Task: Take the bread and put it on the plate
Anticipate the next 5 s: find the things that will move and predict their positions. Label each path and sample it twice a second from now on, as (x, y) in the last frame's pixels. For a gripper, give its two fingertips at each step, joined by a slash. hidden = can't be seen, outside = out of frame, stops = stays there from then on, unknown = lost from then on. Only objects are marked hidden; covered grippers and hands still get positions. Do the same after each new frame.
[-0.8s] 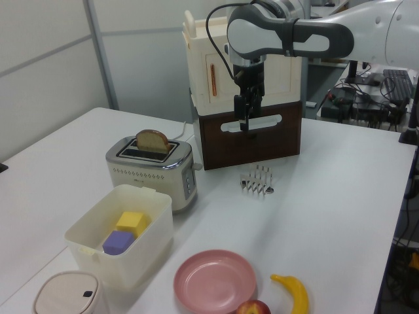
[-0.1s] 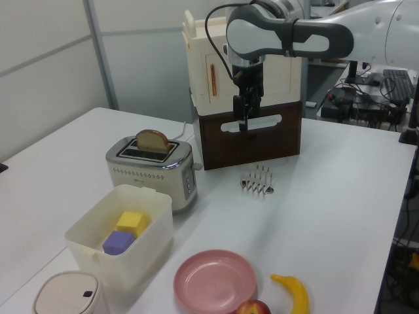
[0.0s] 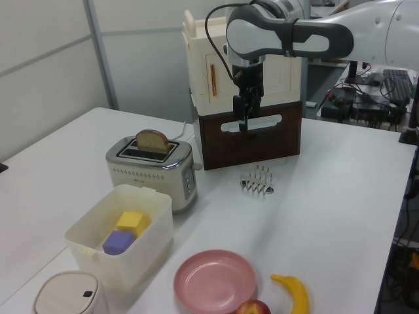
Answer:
slice of bread: (154, 152) (154, 152) (154, 152) (154, 152) (154, 152) (154, 152) (154, 152) (154, 152) (154, 152) (154, 152) (151, 144)
gripper: (255, 116)/(244, 130) (255, 116)/(243, 130) (253, 117)/(241, 132) (250, 118)/(238, 133) (250, 118)/(239, 133) (239, 111)/(225, 125) (207, 116)/(187, 128) (192, 124)/(172, 135) (177, 131)/(157, 140) (164, 139)/(160, 141) (160, 134)/(158, 135)

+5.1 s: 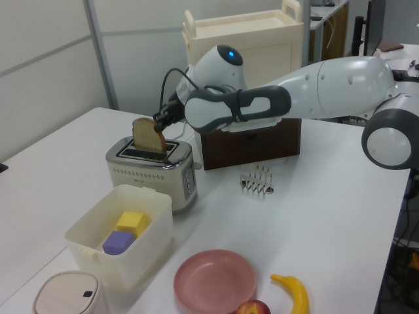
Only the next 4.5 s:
slice of bread: (150, 142) (144, 107) (165, 130) (194, 172) (209, 210) (212, 249) (214, 269) (205, 267) (218, 278) (218, 278)
gripper: (159, 129)/(157, 130) (157, 92)/(156, 92) (175, 111)/(173, 111) (197, 146)/(196, 147) (206, 181)/(205, 182) (203, 222)/(202, 223) (203, 247)/(202, 248) (208, 237)/(201, 249) (215, 198)/(205, 213) (232, 152)/(219, 169)

